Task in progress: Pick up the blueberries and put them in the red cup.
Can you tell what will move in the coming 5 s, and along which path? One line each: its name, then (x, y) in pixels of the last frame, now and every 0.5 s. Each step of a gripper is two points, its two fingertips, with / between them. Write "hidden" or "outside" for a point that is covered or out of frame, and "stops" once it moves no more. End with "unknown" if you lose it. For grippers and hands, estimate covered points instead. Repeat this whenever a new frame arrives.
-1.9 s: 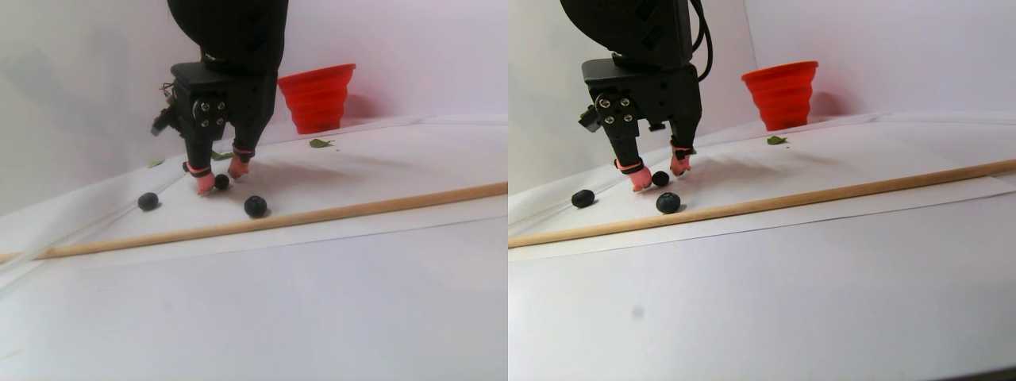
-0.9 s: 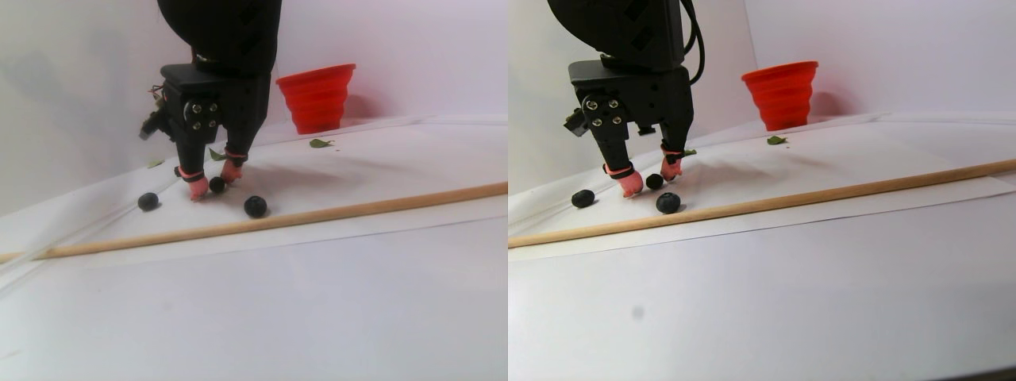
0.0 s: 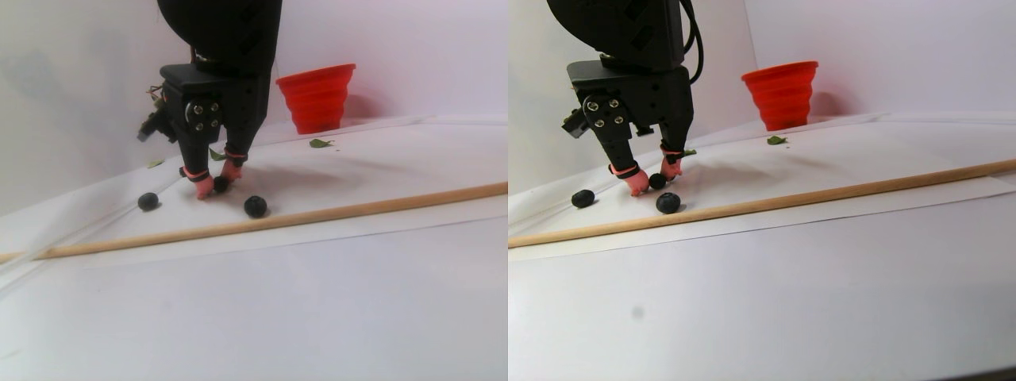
blueberry: (221, 184) (229, 166) (238, 148) (247, 129) (257, 108) (265, 93) (271, 76) (282, 61) (294, 59) hidden hidden
gripper with pink fingertips: (206, 195)/(229, 183) (216, 175)/(237, 164) (226, 156)/(246, 145) (236, 135)/(255, 125) (246, 115)/(265, 104) (254, 100)/(273, 89) (261, 82)/(280, 73) (273, 66)/(291, 58) (285, 66)/(304, 56) (288, 74)/(309, 64) (278, 72)/(300, 62)

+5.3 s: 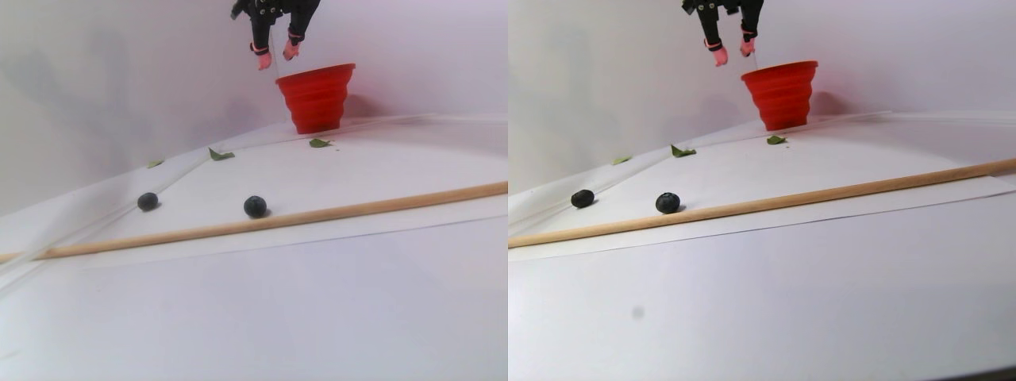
gripper with pink fingertips: (267, 68)/(289, 59) (247, 77)/(272, 69) (229, 79)/(260, 72) (216, 86)/(250, 80) (199, 104)/(237, 98) (190, 124)/(231, 115) (204, 149)/(244, 136) (213, 176)/(253, 159) (222, 198)/(260, 176) (227, 208)/(264, 184) (228, 215)/(264, 190)

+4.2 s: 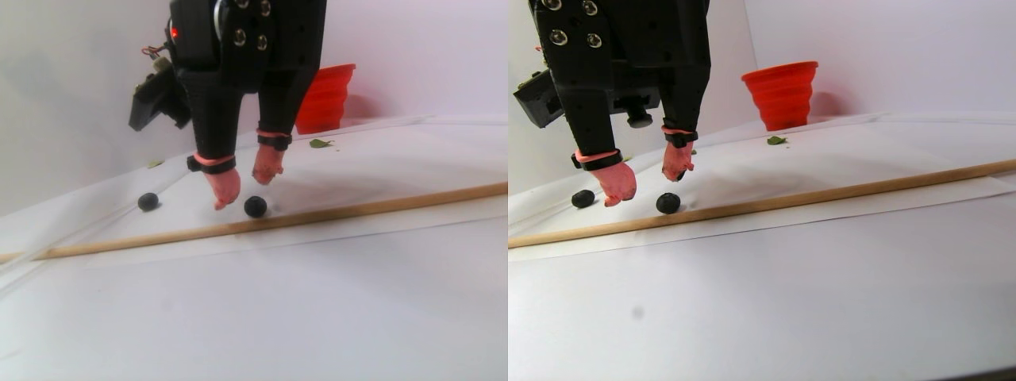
blueberry: (256, 206) (256, 206) (256, 206) (256, 206) (256, 206) (260, 206) (262, 206) (261, 185) (261, 164) (265, 143) (270, 123)
gripper with pink fingertips: (225, 205)/(264, 181) (227, 211)/(264, 186) (229, 217)/(264, 192) (232, 222)/(265, 196) (237, 224)/(268, 198) (244, 219)/(271, 198) (246, 219)/(273, 198) (247, 196)/(271, 178) (249, 173)/(271, 158) (253, 151)/(275, 137) (258, 129)/(279, 116)

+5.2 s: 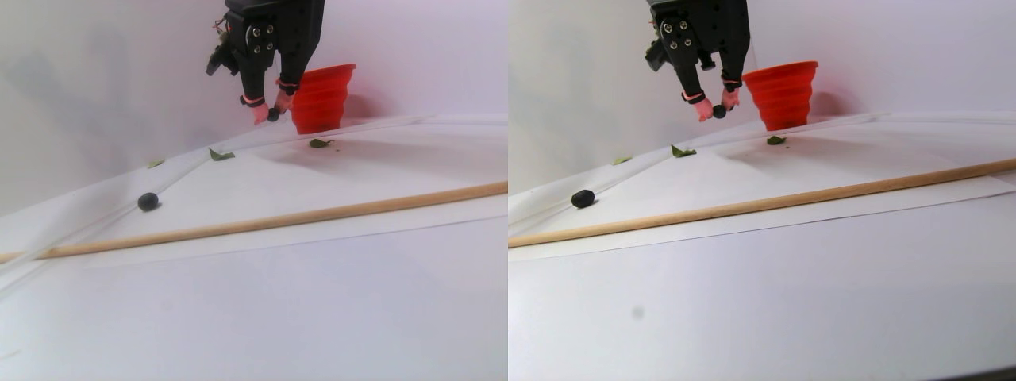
blueberry: (271, 114) (278, 104) (284, 94) (287, 84) (287, 75) (286, 65) (294, 54) (308, 60) hidden hidden hidden
gripper with pink fingertips: (260, 121)/(281, 108) (266, 110)/(287, 98) (273, 99)/(293, 87) (277, 89)/(296, 78) (278, 80)/(295, 70) (275, 70)/(295, 60) (283, 59)/(303, 51) (299, 65)/(317, 57) (295, 67)/(319, 59) (268, 75)/(292, 67) (244, 78)/(268, 70)

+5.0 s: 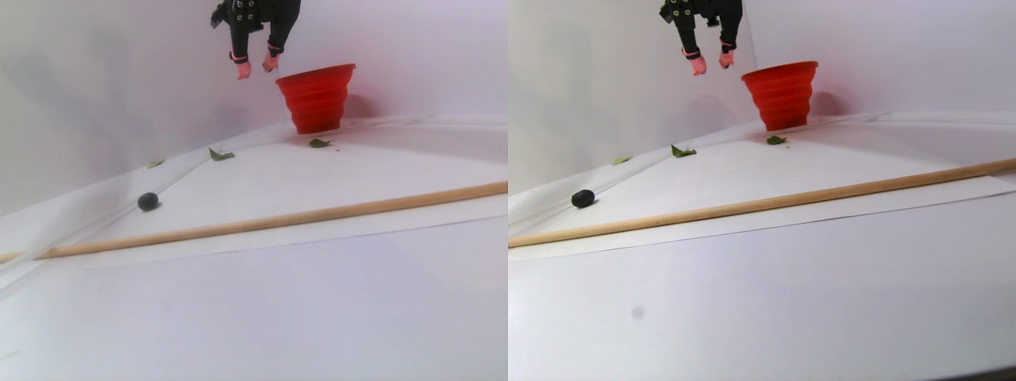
gripper with pink fingertips: (244, 78)/(268, 70) (221, 91)/(246, 84) (197, 102)/(225, 95) (170, 110)/(203, 104) (143, 128)/(180, 120) (129, 149)/(168, 140) (124, 170)/(162, 159) (127, 187)/(164, 173) (127, 199)/(165, 184) (124, 209)/(163, 191) (125, 213)/(161, 194)

